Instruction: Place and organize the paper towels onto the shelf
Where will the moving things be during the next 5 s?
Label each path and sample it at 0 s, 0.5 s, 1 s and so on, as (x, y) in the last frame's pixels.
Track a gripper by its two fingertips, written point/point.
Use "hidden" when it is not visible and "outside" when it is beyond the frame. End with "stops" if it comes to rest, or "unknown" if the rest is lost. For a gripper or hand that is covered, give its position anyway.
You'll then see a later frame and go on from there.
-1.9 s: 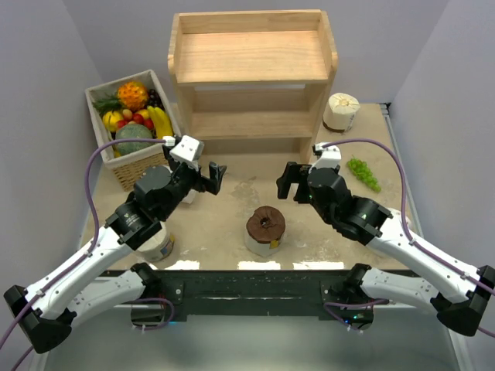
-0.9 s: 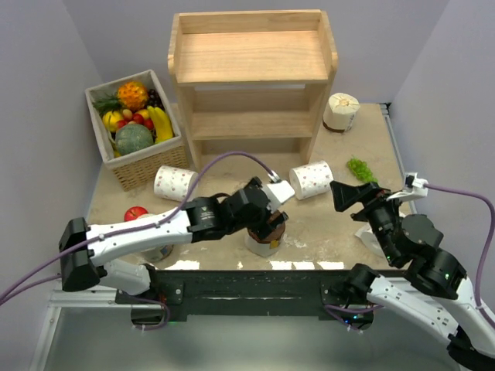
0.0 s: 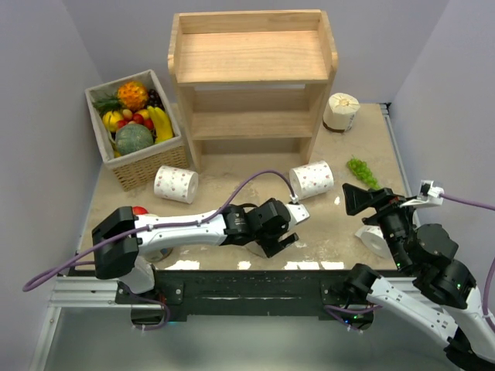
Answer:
cream and brown wrapped paper roll: (265, 230) (263, 230) (254, 192) (261, 189) (262, 191) (262, 192) (263, 193) (267, 188) (287, 151) (299, 82) (301, 41)
robot's left gripper: (265, 223)/(278, 246) (261, 223)/(270, 234) (246, 186)/(254, 190) (251, 181)/(256, 186) (253, 184)/(257, 189) (252, 184)/(256, 189) (253, 188)/(255, 192) (247, 187)/(251, 196) (217, 155)/(237, 168) (197, 169)/(222, 182) (192, 166)/(218, 181)
robot's right gripper: (344, 182)/(368, 187) (330, 185)/(354, 187) (291, 202)/(307, 194) (282, 204)/(293, 198) (273, 199)/(282, 194) (270, 198)/(278, 195) (273, 197)/(278, 195) (274, 191)/(278, 187) (287, 159)/(295, 153) (283, 93)/(294, 85) (277, 54)/(288, 45)

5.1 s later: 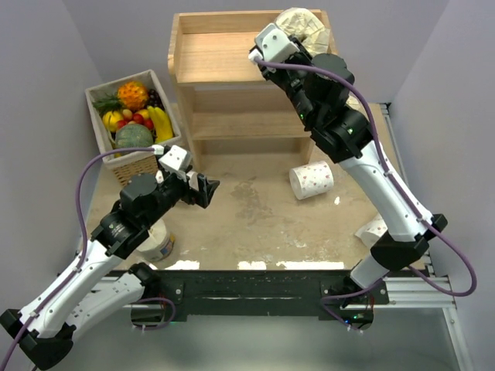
cream and brown wrapped paper roll: (302, 36) (299, 35) (298, 28) stops
cream and brown wrapped paper roll: (341, 112) hidden hidden (341, 112) (341, 112) (341, 112) (341, 112) (341, 112) (342, 112) (347, 111) (368, 99)
robot's left gripper: (192, 167)/(218, 181) (192, 166)/(218, 181) (192, 167)/(218, 181) (187, 166)/(215, 179) (181, 164)/(209, 176) stops
robot's right gripper: (279, 52)/(290, 42) (275, 53)/(291, 37) (277, 37)/(304, 14) (287, 52)/(316, 33) (385, 49)/(414, 53) (357, 82)/(378, 92) (344, 96)/(360, 106) (346, 98)/(363, 108) (346, 104)/(357, 111) (351, 108)/(360, 113) (379, 91)/(390, 96)

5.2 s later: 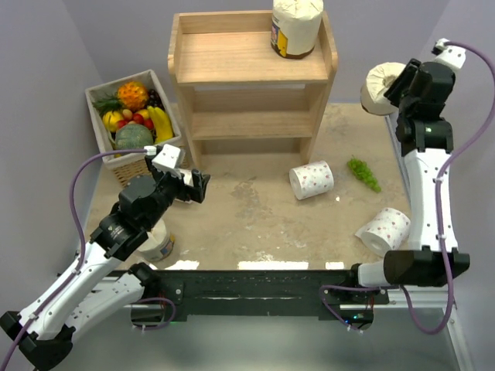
cream and brown wrapped paper roll: (385, 89) (343, 74) (295, 59) (258, 43) (253, 40) (249, 36) (250, 36) (249, 32) stops
robot's left gripper: (180, 164)/(209, 175) (179, 164)/(208, 174) (179, 164)/(208, 174) (179, 164)/(208, 174) (179, 164)/(208, 174) (178, 164)/(207, 174) (170, 162)/(201, 170) (164, 163)/(196, 169) (155, 181)/(184, 176) (150, 219)/(176, 207) (146, 232)/(168, 217)
robot's right gripper: (398, 82)/(410, 88) (399, 59)/(413, 63) (302, 56)/(314, 57) (273, 26)/(285, 27) (263, 18)/(285, 23) (265, 22)/(281, 23) (238, 44)/(251, 43) (235, 50)/(250, 48) (268, 111)/(289, 104) (274, 162)/(297, 152) (275, 163)/(298, 153)

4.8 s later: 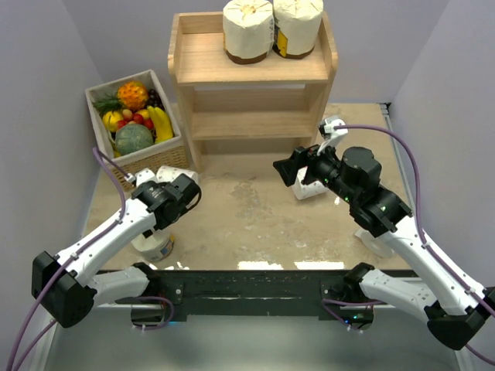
cream and brown wrapped paper roll: (153, 238) (153, 238) (180, 227) (206, 208) (215, 135) (205, 71) (195, 48) (195, 43) (199, 32) stops
robot's left gripper: (147, 228)/(171, 212) (149, 231)/(167, 220) (177, 219)/(188, 217) (207, 213)/(217, 215) (213, 135)/(224, 137) (199, 71)/(213, 74) (203, 48)/(216, 51) (197, 38)/(220, 42) (185, 16)/(225, 21) (166, 45)/(206, 50) (179, 155)/(210, 166)
robot's right gripper: (275, 162)/(298, 152) (275, 163)/(298, 153) (272, 163)/(296, 153) (275, 161)/(299, 152) (280, 156)/(305, 146) (286, 153)/(312, 143) (287, 153)/(314, 143) (287, 153)/(314, 143) (287, 153)/(314, 143) (286, 156)/(312, 147) (288, 177)/(315, 173)

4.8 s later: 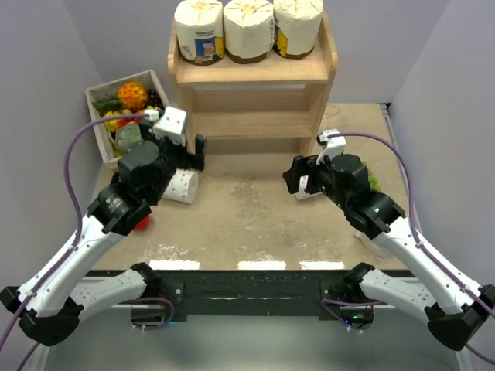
white dotted paper roll: (312, 180) (312, 180) (312, 180) (312, 180) (298, 183) (291, 184) (285, 181) (285, 164) (289, 140) (294, 126) (295, 118)
robot's left gripper: (172, 130)/(205, 140) (182, 164)/(211, 175) (182, 162)/(211, 173) (184, 163)/(213, 174) (184, 163)/(213, 174) (183, 163)/(212, 174) (177, 162)/(207, 171) (158, 162)/(191, 166) stops
robot's right gripper: (285, 173)/(311, 167) (324, 163)/(348, 169) (324, 163)/(339, 172) (315, 166)/(325, 172) (305, 175)/(311, 178) (301, 178)/(305, 179) (290, 175)/(297, 173) (280, 175)/(287, 170) (286, 143)/(293, 135) (288, 133)/(294, 123) (286, 126)/(291, 117)

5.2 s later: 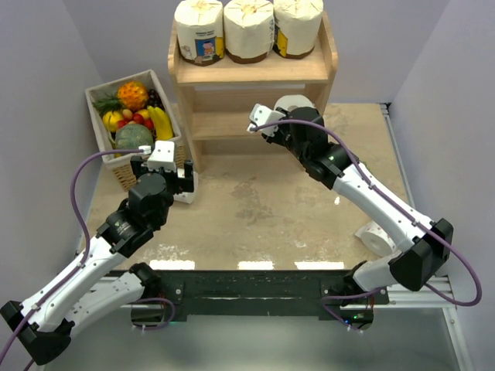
white dotted paper roll: (295, 117) (292, 109) (294, 106) (296, 106) (296, 104) stops
robot's left gripper: (155, 163)/(188, 165) (155, 163)/(188, 165) (155, 162)/(188, 165) (156, 162)/(188, 165) (156, 162)/(188, 166) (155, 162)/(188, 165) (155, 163)/(188, 165) (148, 164)/(181, 165) (147, 165)/(180, 165) (142, 164)/(175, 162) (139, 164)/(173, 162)
robot's right gripper: (284, 124)/(289, 115) (280, 115)/(285, 106) (284, 108)/(294, 91) (293, 112)/(296, 107) (292, 109)/(295, 105) (290, 104)/(293, 100) (285, 121)/(291, 114) (256, 159)/(272, 154) (218, 178)/(237, 176) (190, 188)/(207, 187) (180, 179)/(196, 180)

